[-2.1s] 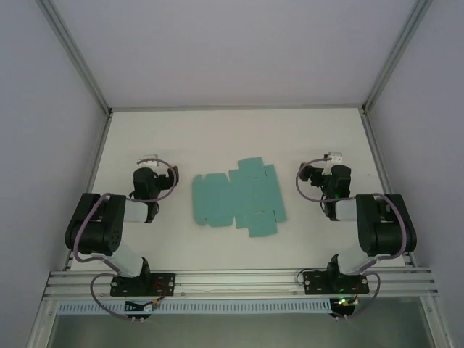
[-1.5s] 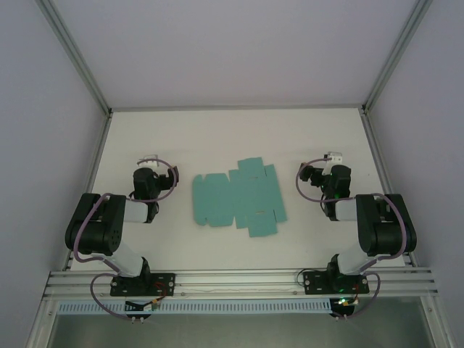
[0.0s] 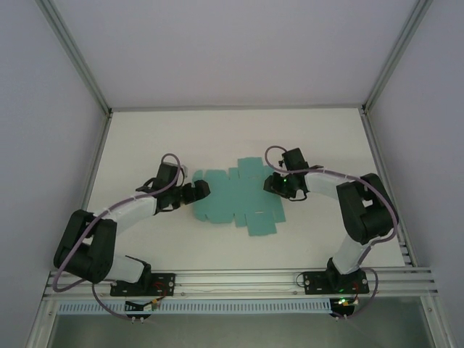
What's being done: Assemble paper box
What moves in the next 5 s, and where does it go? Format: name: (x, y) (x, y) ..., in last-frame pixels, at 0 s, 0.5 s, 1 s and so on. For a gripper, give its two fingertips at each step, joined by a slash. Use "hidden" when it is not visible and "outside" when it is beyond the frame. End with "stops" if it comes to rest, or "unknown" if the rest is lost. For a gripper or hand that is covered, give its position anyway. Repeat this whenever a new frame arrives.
teal paper box: (239, 196) (237, 190) (236, 176) (239, 160) (239, 161) (237, 170) (235, 190) (234, 194) (234, 194) stops
robot's left gripper: (188, 195)/(207, 189) (207, 189)/(209, 188) (206, 168)/(206, 168) (204, 158)/(205, 158) (203, 159)/(203, 159) (175, 170)/(195, 163) (161, 180)/(186, 172) (194, 156)/(215, 146) (216, 157)/(229, 149) (220, 161)/(230, 155) (227, 156)/(228, 156)
robot's right gripper: (267, 187)/(275, 190) (265, 184)/(273, 187) (277, 164)/(290, 169) (279, 160)/(285, 164) (280, 166)/(282, 167) (275, 173)/(275, 173) (263, 167)/(263, 167) (248, 160)/(248, 160) stops

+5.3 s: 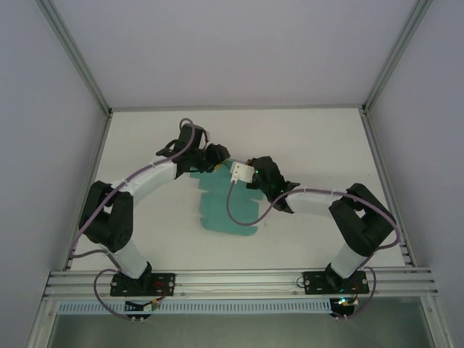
robot's left gripper: (224, 160)/(230, 155) (163, 186)/(187, 176) (172, 189)/(193, 182) (189, 185)/(206, 181) (206, 183)/(215, 182) (215, 181)/(216, 181) (213, 182)/(213, 182) (203, 188)/(216, 187) (201, 200)/(210, 199) (209, 200)/(210, 200) (209, 205)/(210, 205)
robot's right gripper: (250, 161)/(250, 161) (253, 159)/(253, 159) (252, 160)/(252, 160) (252, 160)/(252, 160) (251, 163)/(251, 163) (251, 162)/(251, 162) (250, 163)/(250, 163) (253, 158)/(253, 158) (253, 156)/(253, 156) (245, 168)/(245, 168) (241, 170)/(241, 170)

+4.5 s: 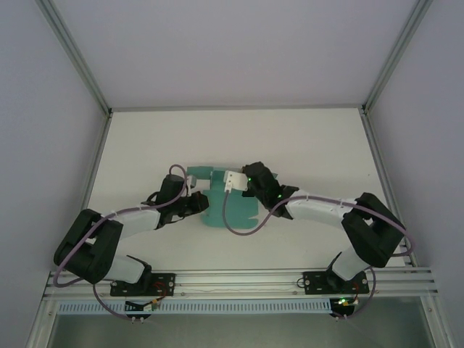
teal paper box: (231, 194) (231, 197) (231, 197) (232, 199) (234, 198) (236, 200) (242, 187) (244, 182) (245, 180) (246, 178) (248, 178)
robot's left gripper: (209, 200)/(210, 200) (209, 205)/(210, 205) (194, 198)/(208, 195) (169, 162)/(192, 159) (194, 172)/(204, 173) (209, 179)/(209, 179) (209, 175)/(209, 175) (214, 164)/(214, 164) (217, 167)/(225, 169) (180, 159)/(204, 157) (208, 167)/(223, 169)
robot's right gripper: (245, 168)/(245, 168) (241, 170)/(241, 170) (241, 170)/(241, 170) (243, 171)/(243, 171) (244, 170)/(244, 170) (245, 169)/(245, 169) (250, 161)/(250, 161) (252, 148)/(252, 148) (257, 152)/(257, 152) stops

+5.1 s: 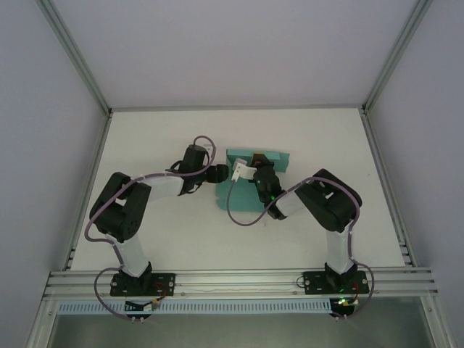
robot's left gripper: (211, 167)/(226, 169) (220, 165)/(233, 169) (229, 164)/(237, 167) (232, 158)/(232, 158) (229, 158)/(230, 158) (224, 161)/(231, 162) (220, 164)/(229, 165) (229, 160)/(230, 160) (228, 161)/(228, 161) (226, 165)/(226, 165) (230, 166)/(231, 166)
robot's right gripper: (258, 152)/(258, 152) (259, 153)/(259, 153) (259, 153)/(259, 153) (258, 154)/(258, 154) (258, 154)/(258, 154) (257, 155)/(257, 155) (257, 155)/(257, 155) (258, 155)/(258, 155) (258, 154)/(258, 154) (256, 156)/(257, 155) (265, 162)/(279, 148)

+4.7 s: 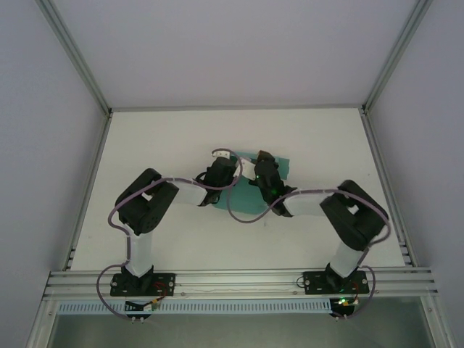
teal paper box: (247, 181) (249, 186) (251, 190) (251, 191) (251, 190) (250, 189) (246, 185) (242, 179) (240, 177) (244, 173) (244, 173)
robot's left gripper: (227, 165)/(228, 165) (235, 168)/(236, 169) (240, 171)/(240, 172) (237, 170)/(241, 171) (239, 169)/(239, 169) (232, 167)/(233, 167) (226, 162)/(227, 162) (221, 159)/(222, 159) stops
robot's right gripper: (257, 161)/(262, 152) (268, 155)/(286, 142) (254, 161)/(270, 154) (251, 164)/(265, 159) (250, 163)/(264, 158) (251, 163)/(265, 159) (258, 152)/(283, 147) (274, 157)/(300, 152) (263, 157)/(287, 153) (266, 146)/(286, 155) (283, 167)/(307, 174)

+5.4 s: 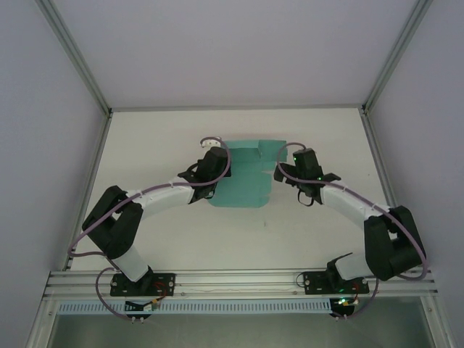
teal paper box: (244, 172) (243, 175) (242, 175) (241, 176) (244, 181) (244, 181) (242, 183) (244, 179) (246, 176) (249, 174) (252, 173)
robot's left gripper: (220, 156)/(221, 156) (221, 158)/(222, 158) (219, 161)/(221, 161) (220, 160)/(221, 160) (224, 162)/(225, 162) (224, 162)/(226, 162) (227, 162)/(228, 162) stops
robot's right gripper: (283, 170)/(307, 176) (271, 160)/(294, 164) (262, 164)/(285, 168) (266, 163)/(291, 165) (292, 163)/(317, 164) (291, 164)/(311, 164) (270, 175)/(283, 171) (263, 173)/(273, 168) (264, 161)/(269, 160) (270, 156)/(270, 156) (271, 155)/(272, 155)

